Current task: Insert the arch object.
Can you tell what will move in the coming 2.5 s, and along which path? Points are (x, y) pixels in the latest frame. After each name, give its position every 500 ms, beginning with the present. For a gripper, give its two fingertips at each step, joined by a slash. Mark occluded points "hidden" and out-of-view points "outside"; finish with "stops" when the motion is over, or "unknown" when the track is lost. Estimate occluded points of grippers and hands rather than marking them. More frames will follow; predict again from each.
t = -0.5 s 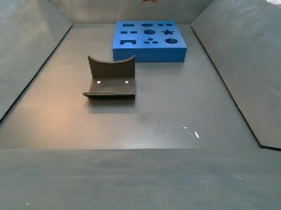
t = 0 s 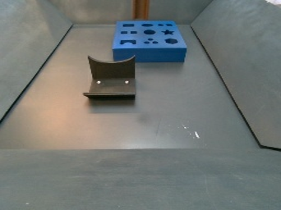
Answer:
brown arch peg: (141, 9) (130, 15) (122, 17) (127, 20) (128, 21) (130, 24)
robot gripper: outside outside outside (117, 0)/(137, 1) (118, 7)/(138, 7) (120, 15)/(140, 16)

